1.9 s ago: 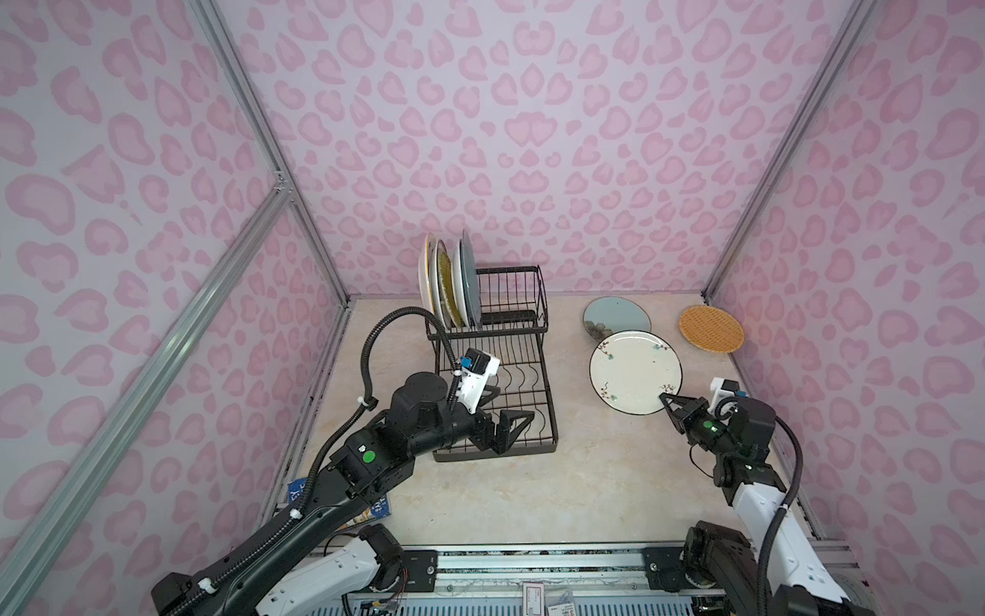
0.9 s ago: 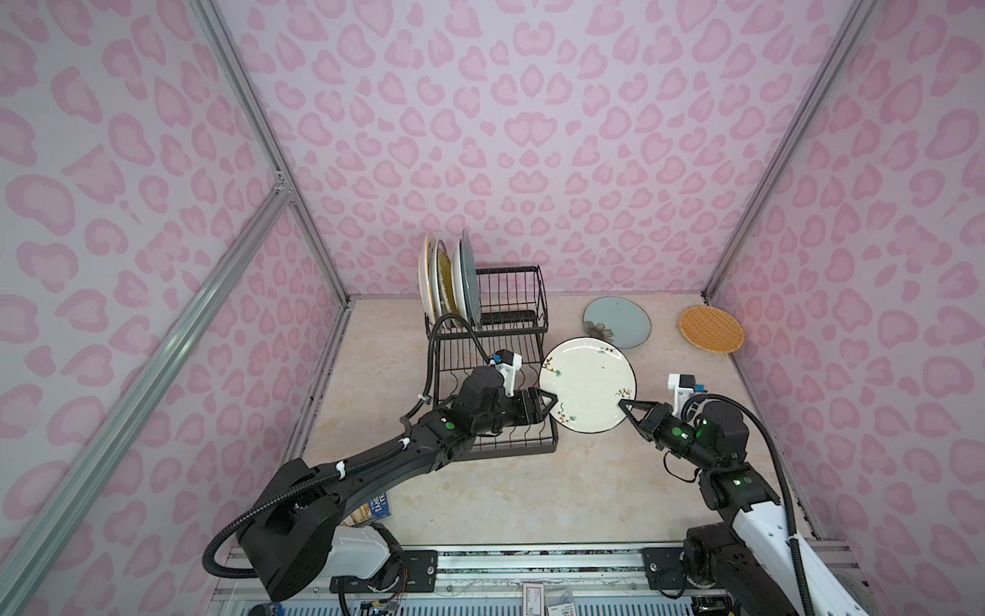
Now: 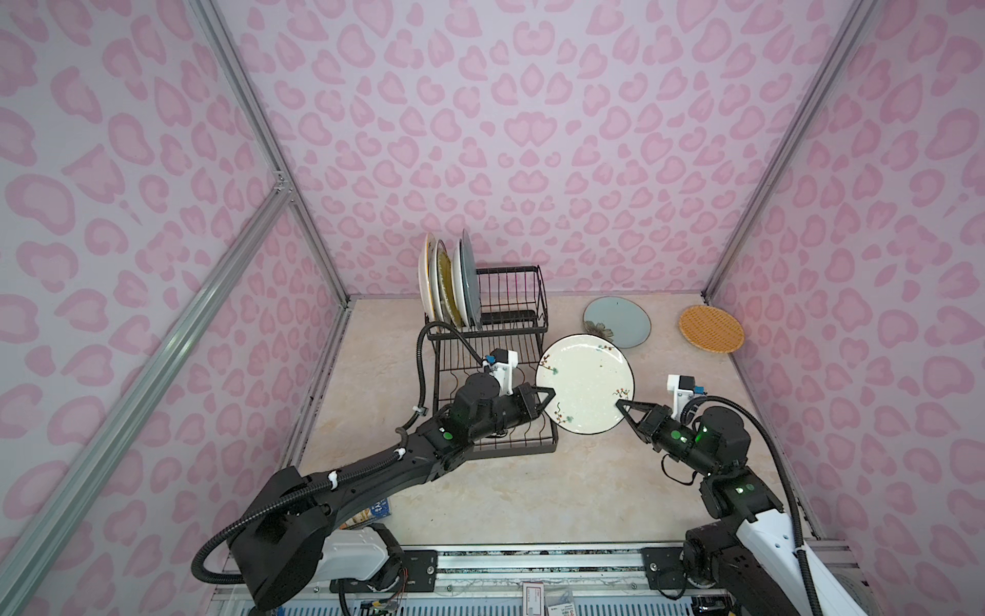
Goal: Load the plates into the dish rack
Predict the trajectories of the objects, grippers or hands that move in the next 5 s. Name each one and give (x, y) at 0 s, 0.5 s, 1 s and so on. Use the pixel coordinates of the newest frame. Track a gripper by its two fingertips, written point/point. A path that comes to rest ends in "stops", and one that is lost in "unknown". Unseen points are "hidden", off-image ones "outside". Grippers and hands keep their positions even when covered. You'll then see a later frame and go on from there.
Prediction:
white floral plate with dark rim: (585, 383) (556, 396) (528, 349) (509, 311) (504, 287) (498, 263) (488, 271) (487, 280) stops
robot's left gripper: (554, 394)/(555, 394) (523, 407)/(525, 406) (480, 392)/(483, 391) (469, 309)/(473, 308) (479, 272)/(484, 272) (492, 260)/(496, 260) (481, 266)/(485, 266) (481, 275)/(484, 276) (480, 281)/(483, 281) (477, 284)/(487, 284) (476, 275)/(489, 275)
robot's right gripper: (617, 403)/(618, 404) (616, 390)/(624, 398) (602, 375)/(620, 382) (580, 389)/(596, 386) (569, 403)/(585, 394) (563, 410)/(579, 398) stops

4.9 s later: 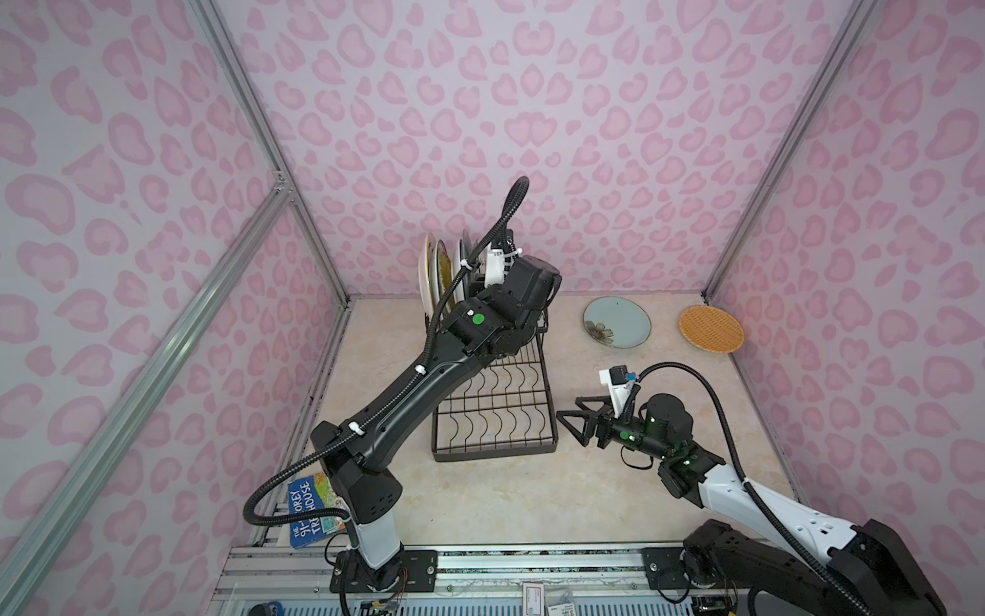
robot's left gripper: (477, 276)/(489, 276) (469, 278)/(483, 277) (459, 340)/(506, 354) (475, 403)/(508, 431) (419, 418)/(460, 426) (396, 430)/(435, 433) stops
robot's right gripper: (558, 414)/(575, 401) (559, 412)/(577, 398) (583, 397)/(604, 379) (618, 385)/(648, 392) (634, 370)/(660, 394) (631, 346)/(646, 368) (633, 338)/(641, 356) (635, 333)/(640, 346) (635, 334)/(637, 342) (634, 338)/(635, 339) (647, 336)/(647, 337)

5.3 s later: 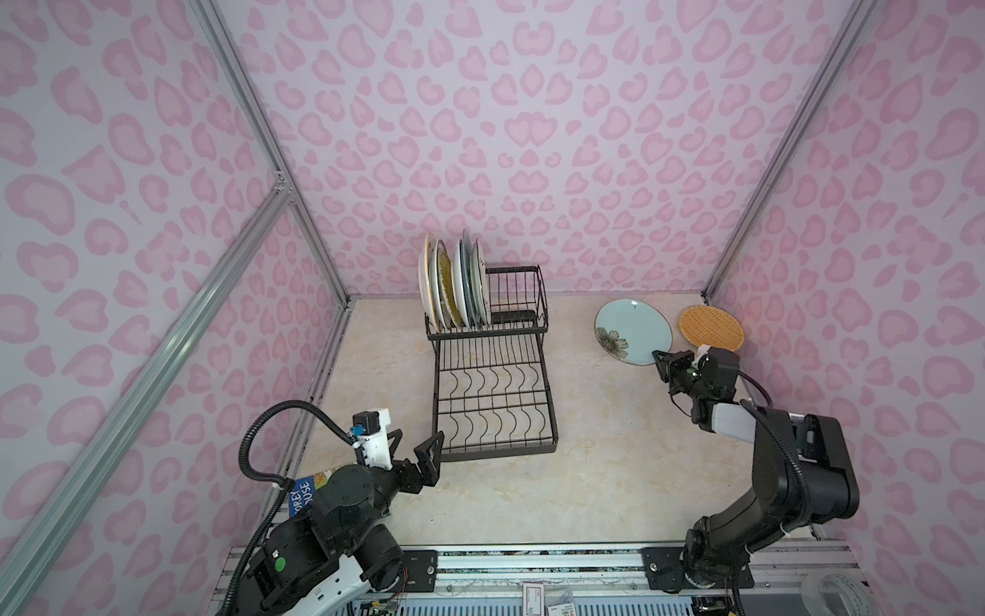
light blue flower plate: (633, 331) (631, 354) (610, 371) (599, 379) (603, 386) (610, 396) (611, 398) (599, 387) (580, 365) (547, 320) (523, 273)
robot's left gripper: (403, 431)/(443, 434) (463, 432)/(498, 436) (517, 421)/(547, 424) (543, 400)/(571, 402) (561, 390)/(574, 389) (573, 390)/(576, 390) (575, 394)/(578, 394) (561, 382)/(564, 382) (536, 360)/(539, 361) (504, 323)/(508, 324) (495, 275)/(500, 275)
robot's right gripper: (654, 352)/(654, 353) (656, 373)/(657, 375) (637, 390)/(637, 391) (630, 391)/(630, 392) (637, 401)/(637, 401) (642, 409)/(642, 409) (646, 406)/(649, 414) (654, 400)/(661, 411) (652, 402)/(666, 417) (639, 417)/(654, 422) (608, 425)/(625, 422)

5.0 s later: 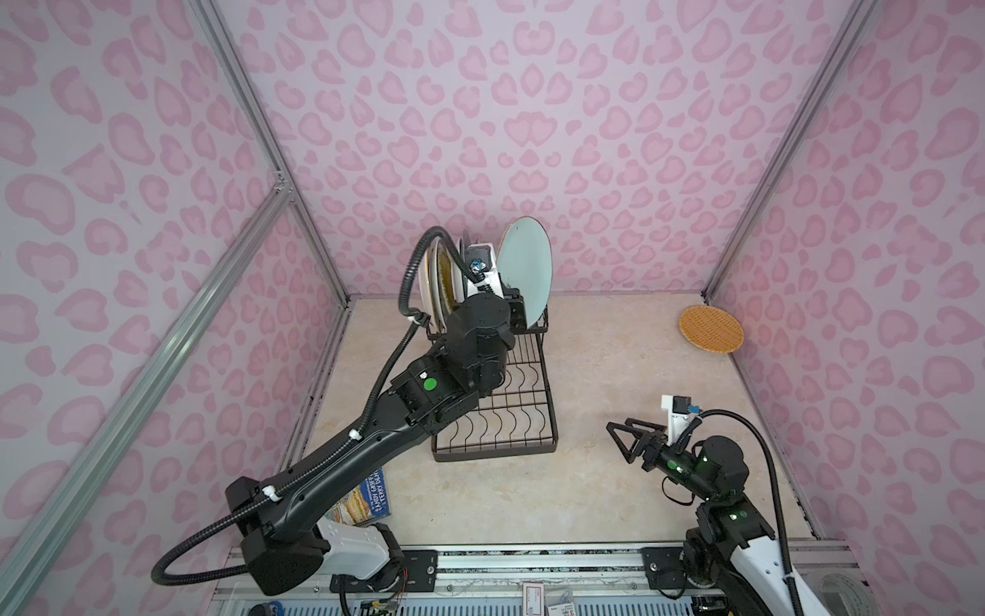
light blue flower plate: (523, 273) (511, 266) (499, 274) (498, 278) stops
robot's left gripper: (495, 276)/(500, 275) (500, 259)/(505, 259) (493, 261)/(497, 261) (494, 264)/(498, 264) (495, 271)/(499, 271) (493, 277)/(503, 277) (495, 274)/(506, 273) (471, 280)/(486, 279) (451, 356)/(499, 371) (457, 404)/(496, 428) (422, 422)/(463, 436)
robot's right gripper: (608, 425)/(625, 422) (585, 437)/(606, 427) (585, 440)/(606, 426) (585, 440)/(607, 426) (583, 442)/(606, 428) (582, 444)/(605, 429) (579, 447)/(602, 430) (581, 449)/(603, 427) (606, 415)/(631, 395) (642, 369)/(675, 388) (696, 364)/(710, 394)

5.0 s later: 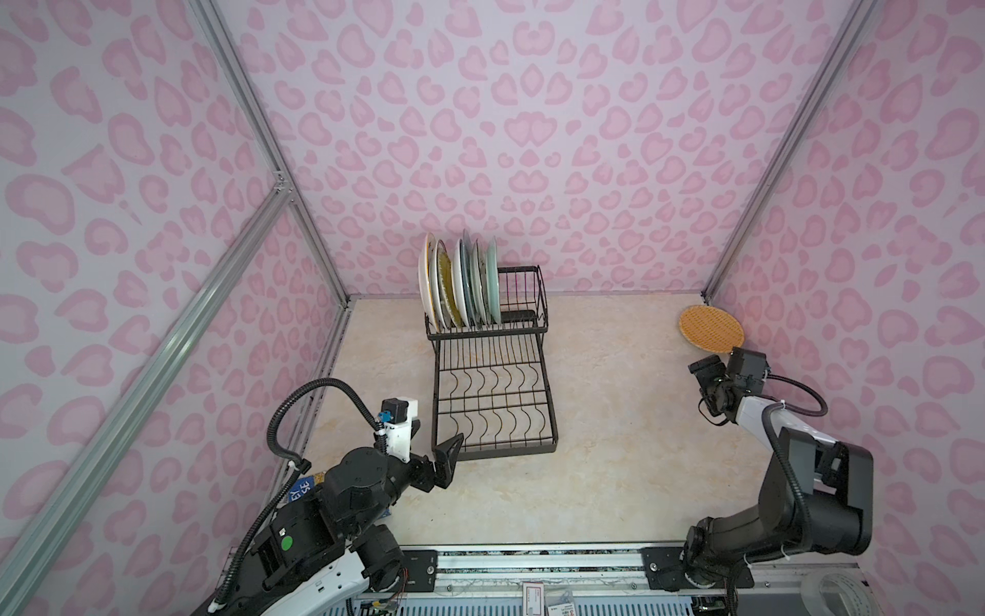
orange woven plate: (711, 328) (711, 328) (711, 328) (711, 328) (701, 323) (684, 314) (665, 330) (645, 350) (614, 359) (613, 378) (613, 392)
robot's left gripper: (422, 422)/(463, 436) (427, 428)/(465, 443) (431, 427)/(469, 442) (435, 425)/(473, 439) (435, 422)/(473, 435) (436, 420)/(474, 431) (446, 422)/(483, 435) (465, 429)/(499, 442) (503, 432)/(535, 438) (555, 422)/(583, 428) (577, 411)/(596, 413)
robot's right gripper: (696, 364)/(710, 394) (707, 354)/(709, 379) (713, 343)/(711, 364) (714, 345)/(711, 356) (710, 347)/(710, 348) (692, 333)/(692, 335) (675, 352)/(674, 354) (659, 373)/(659, 375) (636, 381)/(636, 382) (634, 405)/(634, 405) (640, 419)/(640, 420)

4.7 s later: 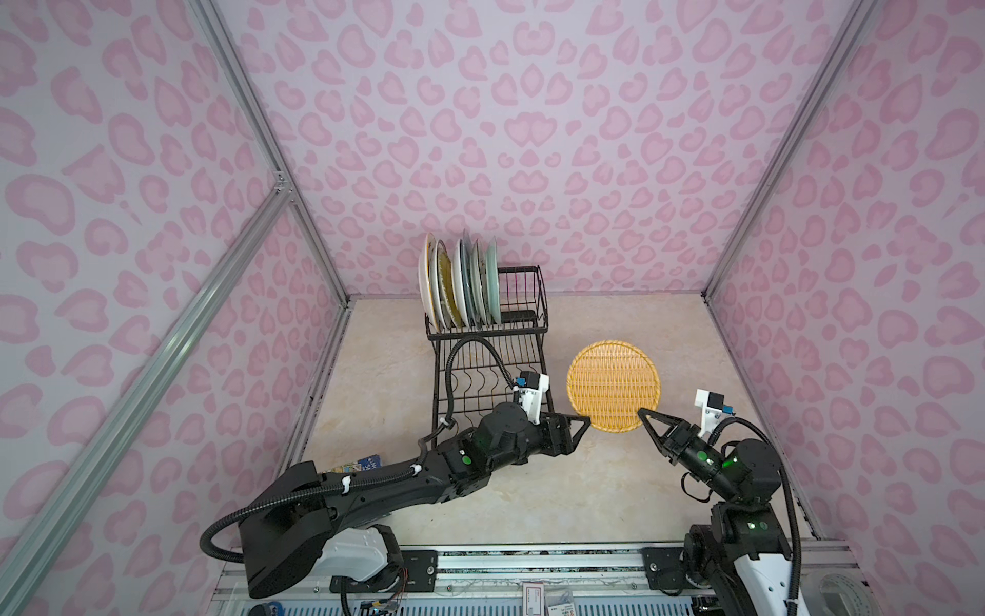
orange woven plate: (613, 385) (614, 397) (618, 400) (605, 395) (551, 356) (531, 286) (531, 268) (524, 274) (517, 279) (512, 285) (511, 286)
robot's left gripper: (564, 417)/(590, 422) (582, 409)/(596, 410) (596, 408)/(600, 408) (588, 408)/(590, 408) (523, 374)/(526, 374) (506, 293)/(511, 293) (520, 276)/(525, 276) (518, 277)/(522, 277) (508, 284)/(511, 284) (506, 293)/(509, 293) (505, 294)/(513, 294)
robot's right gripper: (640, 410)/(640, 411) (641, 422)/(641, 423) (644, 427)/(644, 428) (655, 416)/(653, 423) (657, 398)/(662, 410) (649, 400)/(658, 411) (648, 405)/(660, 413) (646, 405)/(659, 413) (644, 410)/(656, 419) stops

